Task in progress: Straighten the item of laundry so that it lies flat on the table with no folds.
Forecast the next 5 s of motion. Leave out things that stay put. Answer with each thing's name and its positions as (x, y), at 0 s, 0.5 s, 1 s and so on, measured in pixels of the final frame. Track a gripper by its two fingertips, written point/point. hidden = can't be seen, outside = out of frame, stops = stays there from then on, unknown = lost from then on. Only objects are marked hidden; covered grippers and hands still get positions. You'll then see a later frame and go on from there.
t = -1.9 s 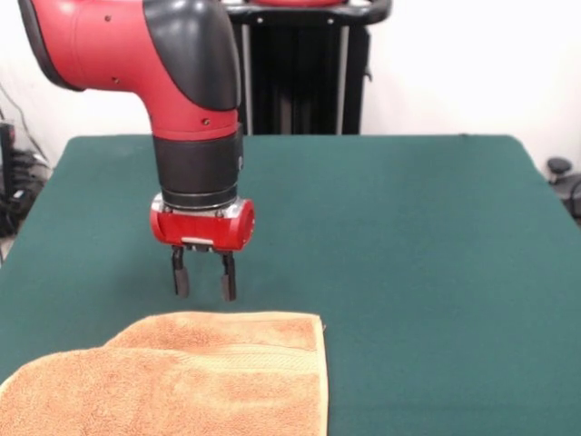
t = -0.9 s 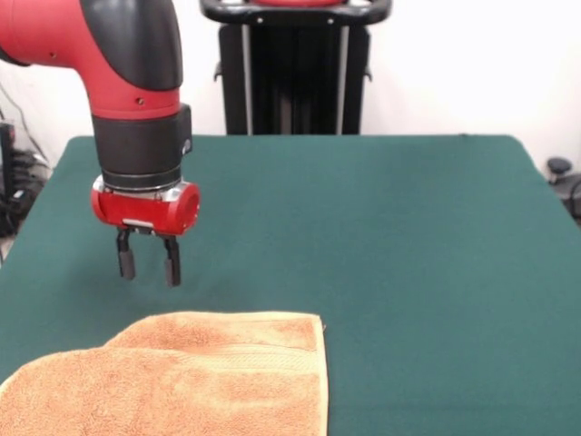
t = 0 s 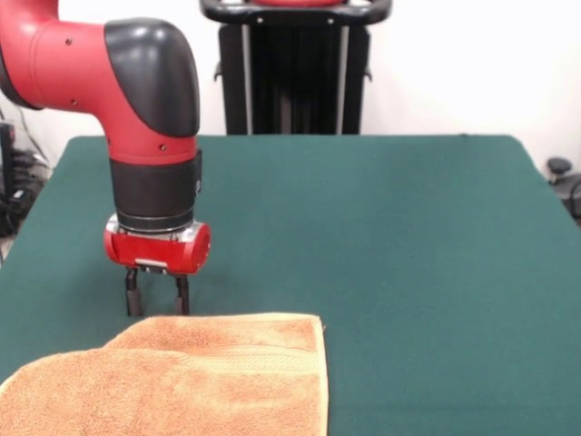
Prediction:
gripper: (177, 324)/(143, 318) (176, 324)/(142, 319) (182, 320)/(148, 314) (171, 306)/(135, 299) (164, 298)/(127, 291) (164, 297)/(127, 291) (152, 237)/(114, 230) (136, 201)/(96, 193) (134, 245)/(95, 237) (153, 299)/(117, 292) (185, 317)/(150, 311)

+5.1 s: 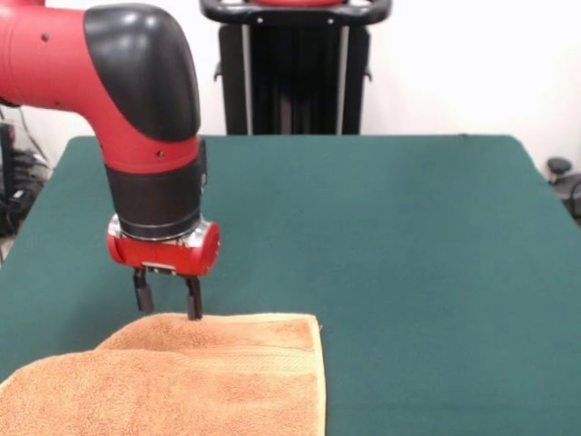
orange towel: (171, 389) (173, 392) (173, 395) (172, 395) (172, 394) (172, 391) (165, 369) (161, 352) (165, 342) (180, 326) (202, 309)
gripper: (189, 320)/(154, 314) (197, 338)/(162, 333) (196, 349)/(159, 342) (177, 355)/(177, 355) (177, 355)/(177, 355) (182, 326)/(182, 326) (181, 264)/(181, 264) (178, 235)/(178, 235) (200, 225)/(200, 225) (239, 208)/(239, 208) (284, 195)/(284, 195)

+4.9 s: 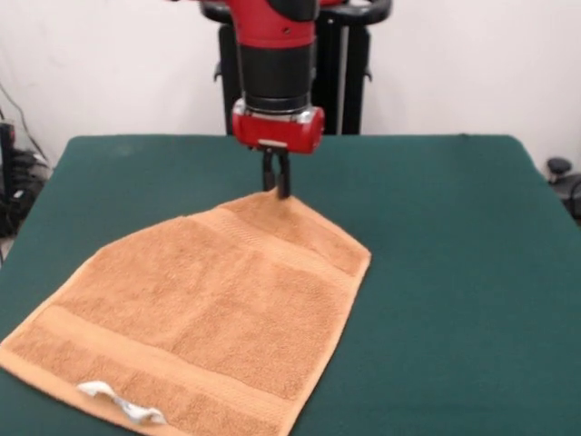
orange towel: (198, 312) (218, 301) (219, 297) (212, 297) (202, 298) (199, 298) (200, 289) (216, 253) (217, 241) (217, 233) (216, 233)
gripper: (277, 197)/(277, 197) (304, 187)/(304, 187) (305, 185)/(305, 185) (283, 184)/(283, 184) (268, 183)/(268, 183) (265, 183)/(265, 183) (265, 167)/(265, 167) (276, 136)/(276, 136) (272, 123)/(272, 123) (260, 124)/(260, 124) (262, 126)/(262, 126)

